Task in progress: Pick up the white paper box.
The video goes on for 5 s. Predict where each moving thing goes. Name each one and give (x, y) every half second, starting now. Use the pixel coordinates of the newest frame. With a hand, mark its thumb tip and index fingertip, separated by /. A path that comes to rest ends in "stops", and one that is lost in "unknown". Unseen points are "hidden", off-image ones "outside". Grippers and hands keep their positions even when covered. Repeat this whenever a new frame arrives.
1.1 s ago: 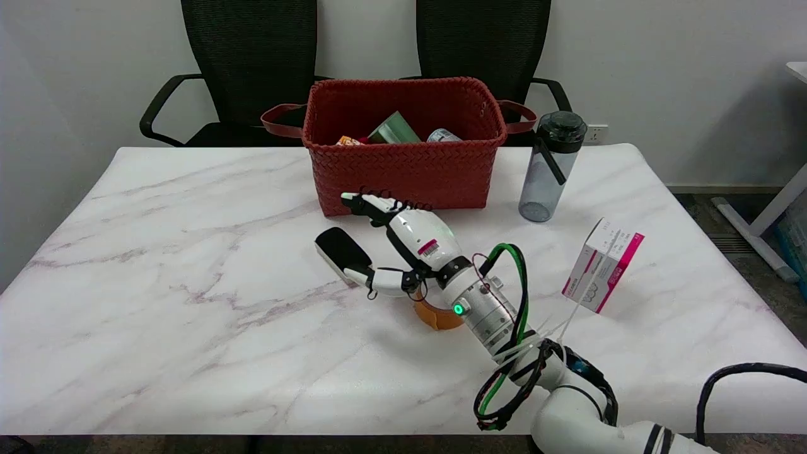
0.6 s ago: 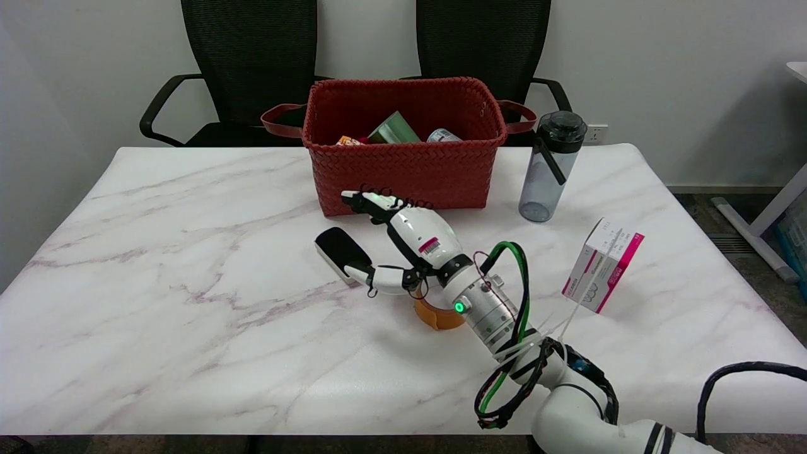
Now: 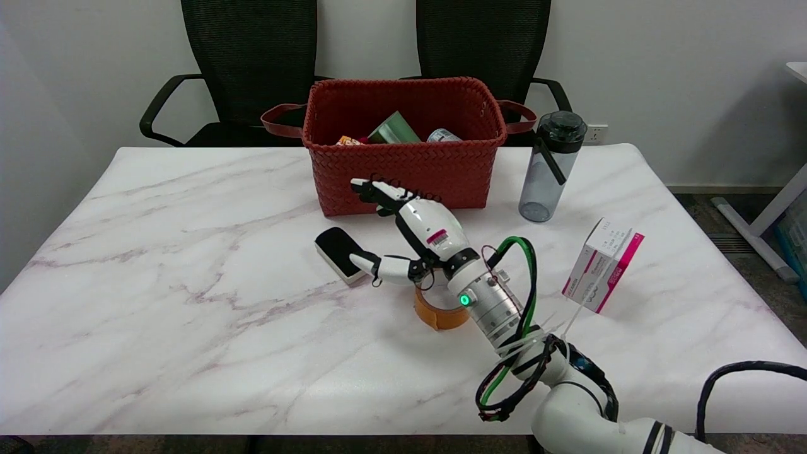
white robot hand: (352, 257)/(353, 182) (372, 235)/(388, 155) (393, 214)/(424, 128) (419, 194)/(472, 103) (452, 186)/(537, 89) (486, 190)/(598, 94) (527, 193)/(662, 107) (558, 198)/(688, 134) (589, 202)/(714, 160) (592, 210)/(702, 179) (583, 221)/(678, 193)

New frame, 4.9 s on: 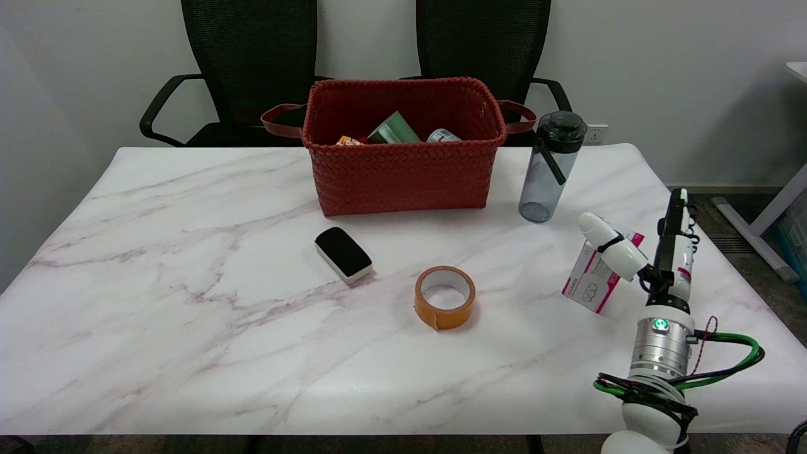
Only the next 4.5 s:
white robot hand: (584, 219)/(682, 190) (577, 230)/(663, 204) (574, 238)/(654, 214) (570, 241)/(646, 219) (567, 247)/(642, 223) (561, 256)/(640, 225) (558, 261)/(636, 226) (559, 256)/(632, 222) (561, 253)/(621, 231) (561, 244)/(614, 228)

